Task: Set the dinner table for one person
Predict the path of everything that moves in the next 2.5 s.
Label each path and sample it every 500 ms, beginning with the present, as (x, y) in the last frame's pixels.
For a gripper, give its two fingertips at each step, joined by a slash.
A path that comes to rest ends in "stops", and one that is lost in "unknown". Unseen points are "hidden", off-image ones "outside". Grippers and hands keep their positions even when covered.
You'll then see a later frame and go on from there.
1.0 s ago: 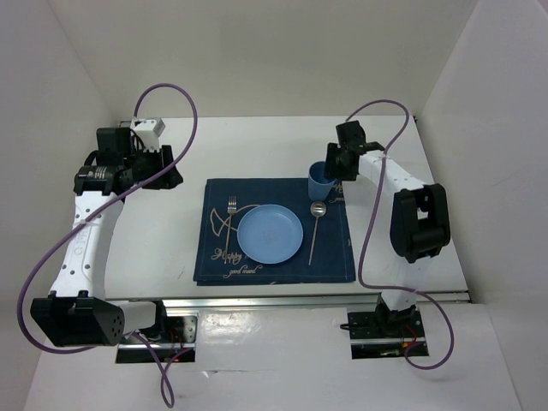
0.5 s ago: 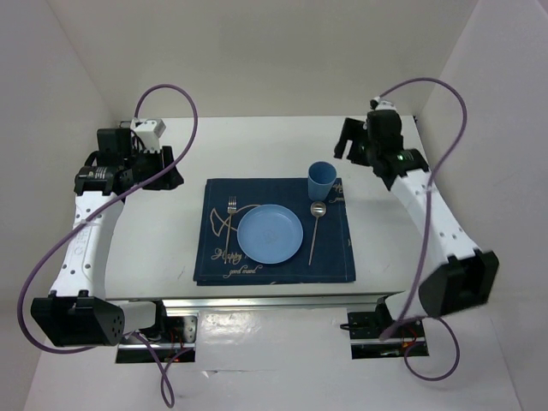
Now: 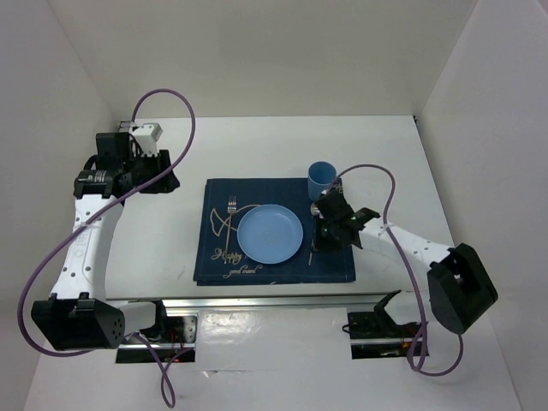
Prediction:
robot's right gripper: (313, 250)/(313, 250) (304, 256)/(304, 256) (309, 254)/(309, 254) (312, 255)/(312, 255) (308, 236)/(309, 236) (355, 216)/(383, 233)

